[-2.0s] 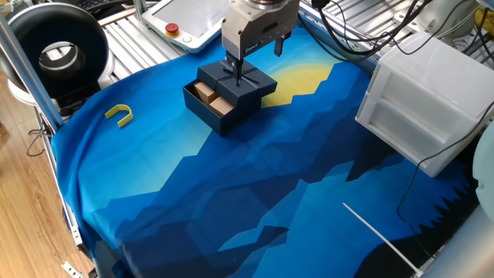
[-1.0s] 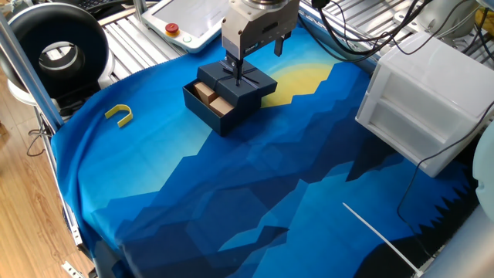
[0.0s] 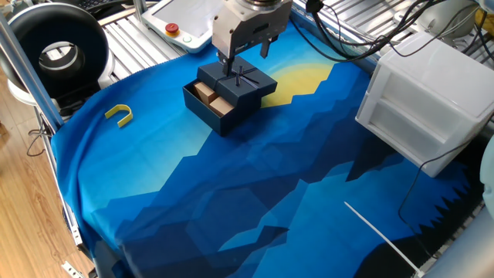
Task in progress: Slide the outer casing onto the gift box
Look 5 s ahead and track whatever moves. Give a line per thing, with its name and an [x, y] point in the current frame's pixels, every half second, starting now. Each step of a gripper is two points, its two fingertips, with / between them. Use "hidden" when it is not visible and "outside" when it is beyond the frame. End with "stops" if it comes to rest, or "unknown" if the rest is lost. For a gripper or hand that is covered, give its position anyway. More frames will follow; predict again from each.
gripper: [243, 65]/[249, 63] [245, 66]/[248, 65] [250, 66]/[252, 65] [253, 67]/[256, 65] [256, 69]/[259, 68] [257, 71]/[260, 70] [256, 71]/[258, 70] [245, 70]/[247, 68] [239, 53]/[241, 51] [248, 44]/[249, 42] [249, 41]/[251, 40]

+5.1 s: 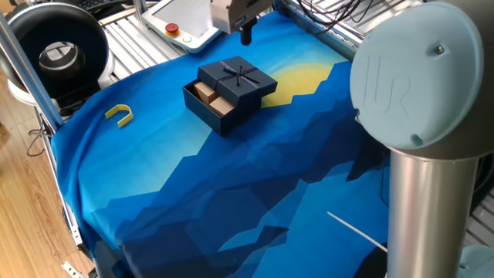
gripper: [246, 43]/[248, 42] [238, 44]/[240, 43] [233, 41]/[235, 40] [222, 30]/[224, 29] [233, 27]/[235, 26] [233, 27]/[235, 26] [223, 31]/[226, 30] [210, 31]/[212, 31] [200, 31]/[203, 31] [197, 31]/[199, 31] [203, 29]/[206, 29]

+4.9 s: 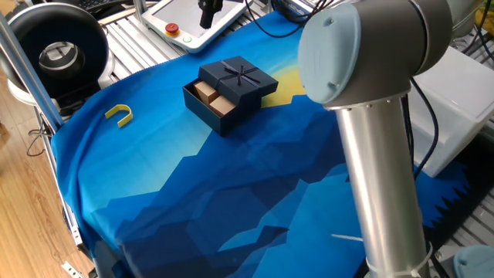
gripper: [203, 29]/[206, 29] [231, 24]/[233, 24] [249, 25]/[250, 24] [232, 17]/[234, 17] [238, 22]/[240, 21] [243, 24]/[245, 23] [243, 23]/[245, 22] [240, 23]/[242, 22] [231, 27]/[233, 27] [241, 31]/[243, 31] [253, 31]/[254, 30]

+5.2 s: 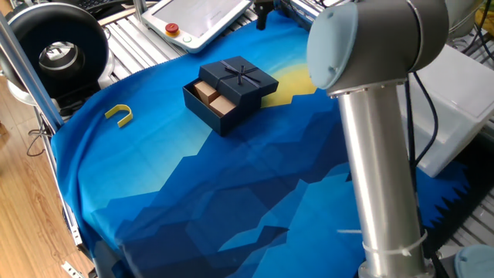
gripper: [259, 30]/[260, 30] [259, 34]/[261, 34] [244, 41]/[247, 41] [242, 43]/[244, 43] [234, 38]/[236, 38] [227, 31]/[229, 32] [231, 33]/[233, 33] [251, 33]/[253, 33] [255, 31]/[256, 30] stops

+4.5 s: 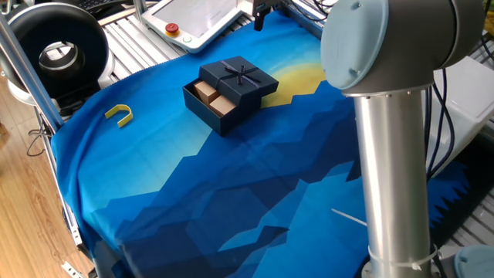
gripper: [257, 30]/[258, 29] [257, 30]/[259, 29] [256, 32]/[258, 31] [254, 35]/[256, 34] [257, 36]/[259, 36] [257, 35]/[258, 35] [260, 34]/[261, 34] [256, 45]/[258, 44] [251, 57]/[253, 56] [255, 60]/[257, 59] [263, 60]/[265, 60]

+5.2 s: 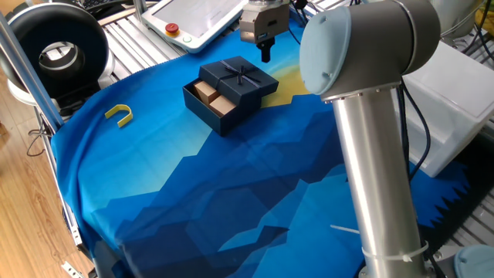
gripper: [265, 62]/[267, 61] [261, 66]/[262, 65] [258, 68]/[260, 67] [258, 67]/[260, 67] [258, 67]/[260, 66] [256, 67]/[258, 66] [254, 67]/[256, 67] [254, 67]/[255, 67] [253, 68]/[255, 67] stops

